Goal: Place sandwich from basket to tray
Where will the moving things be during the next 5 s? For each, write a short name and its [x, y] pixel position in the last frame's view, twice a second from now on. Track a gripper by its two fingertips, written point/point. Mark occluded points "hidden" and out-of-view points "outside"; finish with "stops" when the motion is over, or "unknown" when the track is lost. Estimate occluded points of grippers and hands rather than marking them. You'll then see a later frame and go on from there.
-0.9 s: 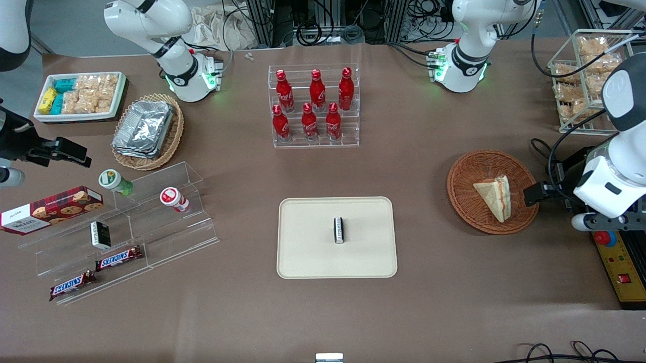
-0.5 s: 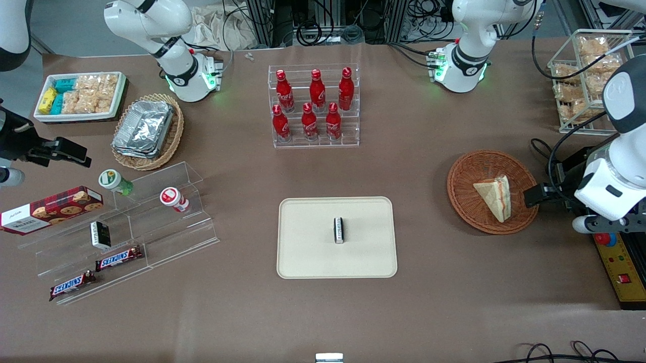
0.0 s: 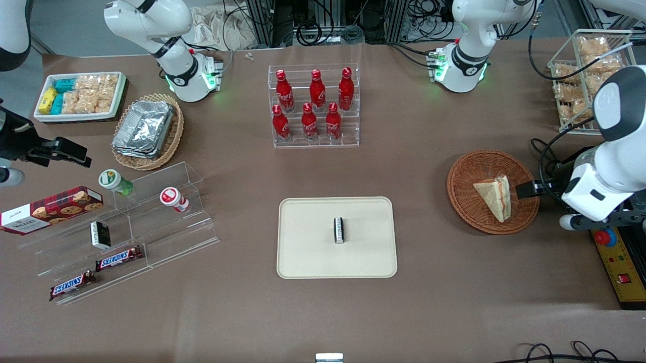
wrapped triangular sandwich: [495, 197] [495, 197] [495, 197] [495, 197] [495, 197] [497, 197] [503, 197] [511, 196] [529, 190] [450, 220] [403, 238]
gripper: [519, 196]/[556, 192] [510, 198]/[540, 189] [495, 199]/[518, 185] [490, 195]/[510, 181] [494, 193]/[513, 178] [490, 194]/[507, 181] [493, 192]/[500, 187] [515, 188]/[520, 185] [526, 180]/[533, 177] [439, 205]/[446, 203] [390, 229]/[396, 227]

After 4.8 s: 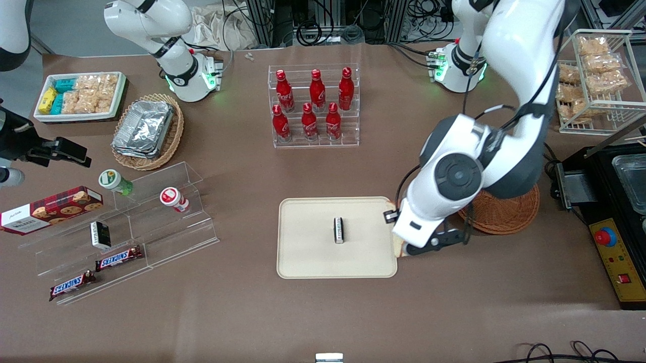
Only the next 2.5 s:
wrapped triangular sandwich: [403, 238] hidden hidden hidden hidden [381, 242]
gripper: [401, 220]/[408, 219] [378, 234]/[384, 232] [378, 232]/[384, 231] [372, 235]/[395, 230] [373, 240]/[402, 233] [426, 227]/[460, 216]

